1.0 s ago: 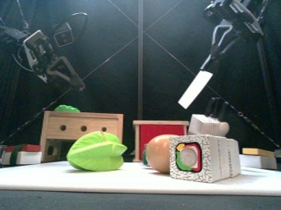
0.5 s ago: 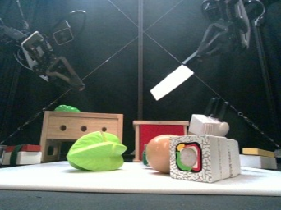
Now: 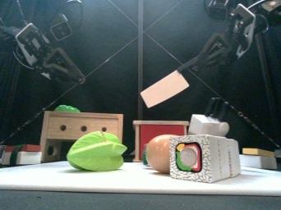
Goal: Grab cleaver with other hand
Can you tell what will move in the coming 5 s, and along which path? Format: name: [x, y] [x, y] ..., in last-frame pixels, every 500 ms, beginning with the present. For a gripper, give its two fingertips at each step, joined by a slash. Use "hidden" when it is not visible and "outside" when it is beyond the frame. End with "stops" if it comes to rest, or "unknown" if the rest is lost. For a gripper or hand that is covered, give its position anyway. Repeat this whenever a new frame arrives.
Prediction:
toy cleaver with black handle: [169, 86] [156, 78] [148, 76] [149, 77] [149, 80] [150, 83] [150, 86] [149, 87] [151, 84] [149, 90] [147, 96]
left gripper: [84, 79]/[82, 82] [90, 80]/[87, 83] [108, 66]/[113, 77] [122, 85]/[122, 95] [125, 89]/[124, 94] [128, 92]/[126, 94] [128, 94]/[126, 95] [129, 93]/[127, 95] [130, 89]/[128, 91] [128, 95]/[126, 97] [126, 100]/[124, 102]
right gripper: [193, 67]/[193, 64] [184, 61]/[184, 58] [178, 58]/[177, 55] [177, 59]/[176, 55] [178, 63]/[177, 59] [178, 66]/[178, 62] [179, 72]/[179, 66] [178, 85]/[177, 74] [174, 90]/[170, 76] [174, 88]/[169, 78] [177, 92]/[173, 83]

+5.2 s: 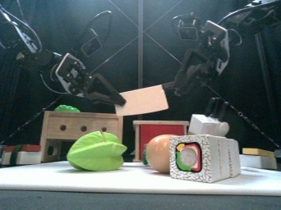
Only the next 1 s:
toy cleaver with black handle: [147, 99] [146, 103] [145, 106]
left gripper: [125, 103]/[123, 104] [124, 107]/[122, 109] [123, 110]/[121, 112]
right gripper: [177, 93]/[174, 85] [176, 95]/[174, 88] [175, 96]/[173, 91]

